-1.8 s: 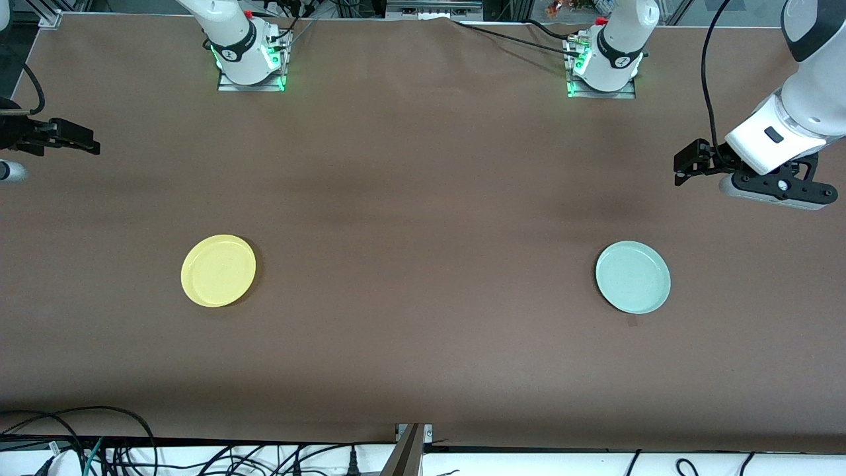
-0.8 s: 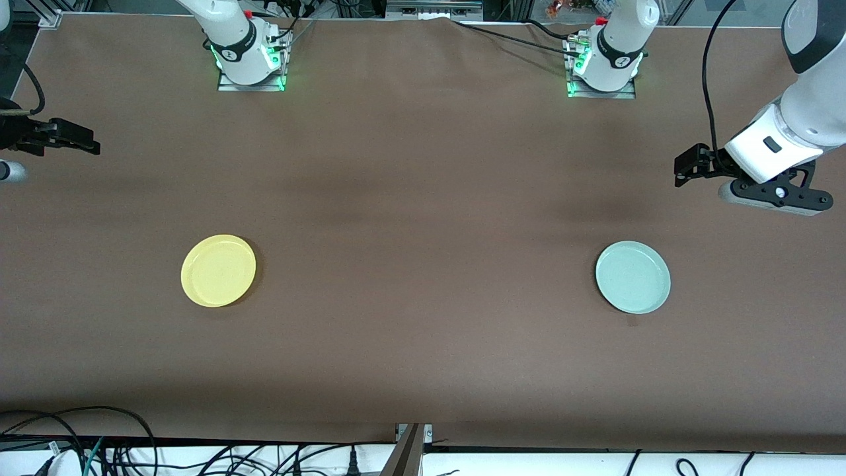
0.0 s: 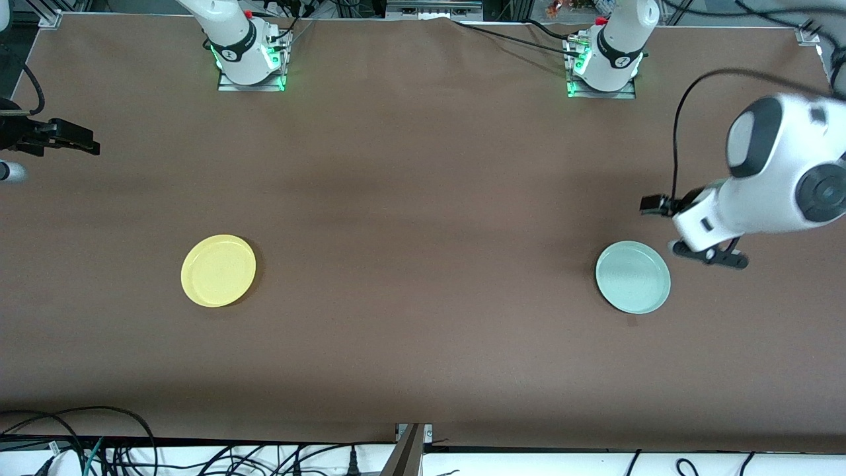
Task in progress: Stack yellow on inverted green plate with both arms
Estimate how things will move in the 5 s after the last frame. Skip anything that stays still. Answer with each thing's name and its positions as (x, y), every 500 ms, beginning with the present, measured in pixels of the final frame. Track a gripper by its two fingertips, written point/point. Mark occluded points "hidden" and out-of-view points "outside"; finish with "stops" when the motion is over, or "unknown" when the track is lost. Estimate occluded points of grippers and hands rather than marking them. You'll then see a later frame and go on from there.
pale green plate: (633, 276) (633, 276) (633, 276) (628, 273) (612, 262) (584, 246) (543, 224) (502, 214) (476, 217) (462, 217) (446, 213)
robot's left gripper: (646, 207)/(688, 216) (634, 275)/(667, 294) (642, 281)/(673, 302) (646, 284)/(662, 296) (651, 289)/(653, 291) (624, 273)/(625, 274) (567, 236)/(568, 236) (511, 210)/(511, 210) (474, 203)/(474, 203) (464, 198)/(465, 198) (439, 195)/(448, 189)
robot's right gripper: (44, 151)/(95, 150) (49, 156)/(99, 155) (59, 174)/(105, 175) (79, 210)/(121, 211) (127, 244)/(162, 246) (153, 275)/(185, 279) (169, 280)/(198, 285) (176, 277)/(204, 283) (181, 269)/(208, 274) (182, 266)/(199, 268) (191, 268)/(192, 268)

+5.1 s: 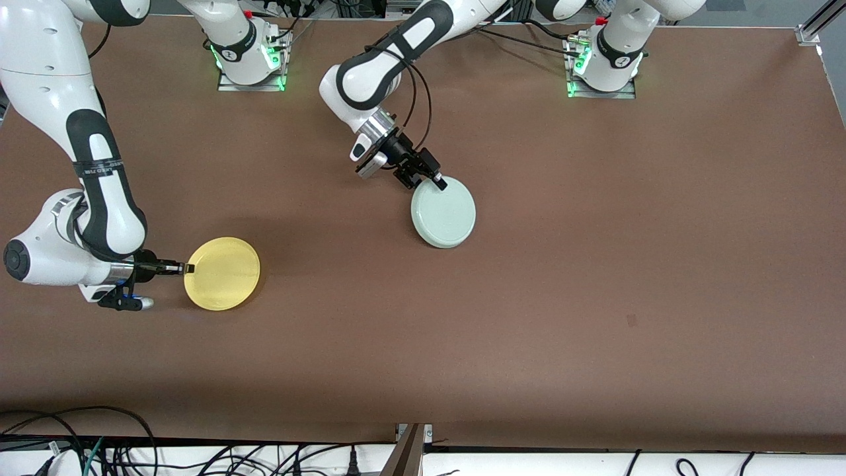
yellow plate: (222, 274) (229, 287) (242, 286) (240, 283) (240, 281) (243, 279) (282, 275) (322, 259) (361, 236) (386, 216) (393, 210)
pale green plate: (443, 212) (416, 215) (406, 222) (398, 224) (397, 227) (403, 231) stops
robot's left gripper: (432, 195)/(445, 188) (399, 204)/(431, 198) (385, 213)/(422, 209) (369, 214)/(407, 213) (358, 211)/(394, 211) (360, 216)/(395, 219) (410, 213)/(449, 216) (499, 223)/(545, 223) (608, 197)/(662, 206) (709, 209)/(763, 221) (718, 189)/(772, 197)
robot's right gripper: (191, 269)/(191, 269) (195, 287)/(196, 287) (205, 283)/(206, 283) (207, 282)/(207, 282) (199, 278)/(199, 278) (203, 278)/(203, 278) (237, 273)/(237, 273) (295, 256)/(296, 257) (329, 231)/(329, 231) (357, 207)/(358, 207) (358, 204)/(358, 204)

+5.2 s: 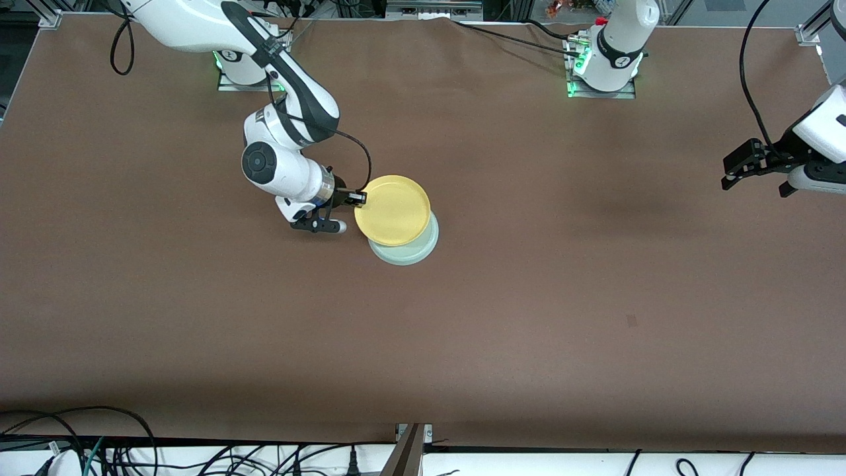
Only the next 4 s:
robot's left gripper: (724, 186)/(777, 193) (717, 186)/(770, 192) (708, 185)/(761, 191) (699, 184)/(751, 186) (686, 172)/(738, 177) (683, 181)/(735, 186) (683, 184)/(736, 189) (691, 185)/(747, 191) (684, 187)/(740, 193)
robot's right gripper: (359, 205)/(359, 205) (366, 210)/(367, 210) (371, 211)/(372, 211) (370, 213)/(371, 213) (351, 222)/(373, 225) (259, 246)/(295, 249) (150, 249)/(188, 250) (74, 211)/(119, 212) (38, 176)/(86, 178)

